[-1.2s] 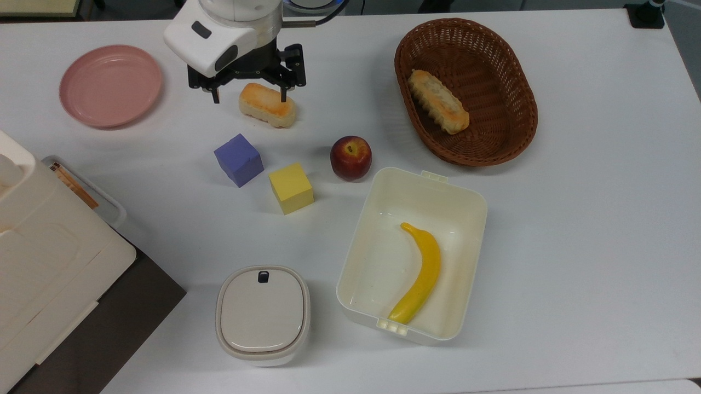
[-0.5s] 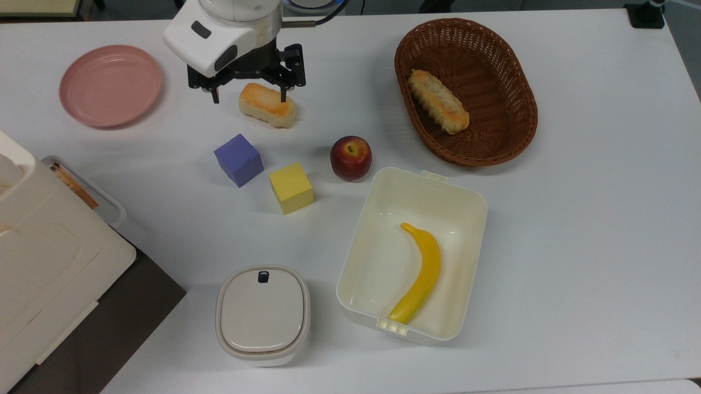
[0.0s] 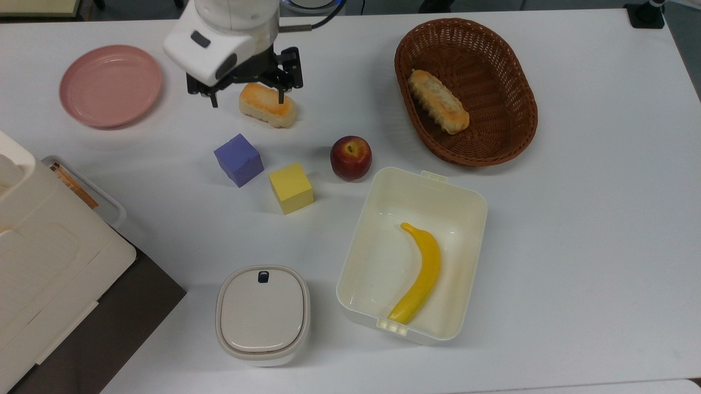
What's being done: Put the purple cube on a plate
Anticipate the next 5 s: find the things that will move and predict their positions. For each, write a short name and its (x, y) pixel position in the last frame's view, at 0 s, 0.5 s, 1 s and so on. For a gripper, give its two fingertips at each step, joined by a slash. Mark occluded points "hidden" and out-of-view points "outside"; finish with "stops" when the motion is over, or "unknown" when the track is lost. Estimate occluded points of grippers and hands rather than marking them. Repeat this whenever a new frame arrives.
purple cube: (239, 160) (239, 160) (239, 160) (239, 160) (239, 160) (239, 160) (239, 160) (235, 159) (218, 147) (162, 107) (109, 77)
gripper: (218, 101)/(277, 98) (229, 128)/(283, 118) (246, 166)/(296, 154) (262, 182)/(309, 170) (255, 178)/(302, 165) (220, 148)/(267, 132) (205, 149)/(250, 134) (214, 162)/(251, 148) (208, 144)/(235, 135) (143, 96)/(172, 90) (91, 64)/(119, 59)

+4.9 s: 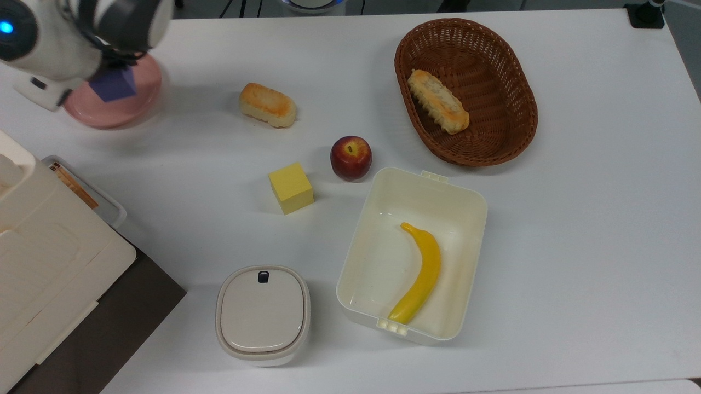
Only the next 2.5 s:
purple cube: (112, 79) (103, 72) (131, 80) stops
gripper: (100, 71)/(128, 66) (85, 64)/(119, 58) (79, 66)/(131, 56) (114, 54)/(171, 40) (169, 50)/(229, 41) (191, 67)/(253, 70)

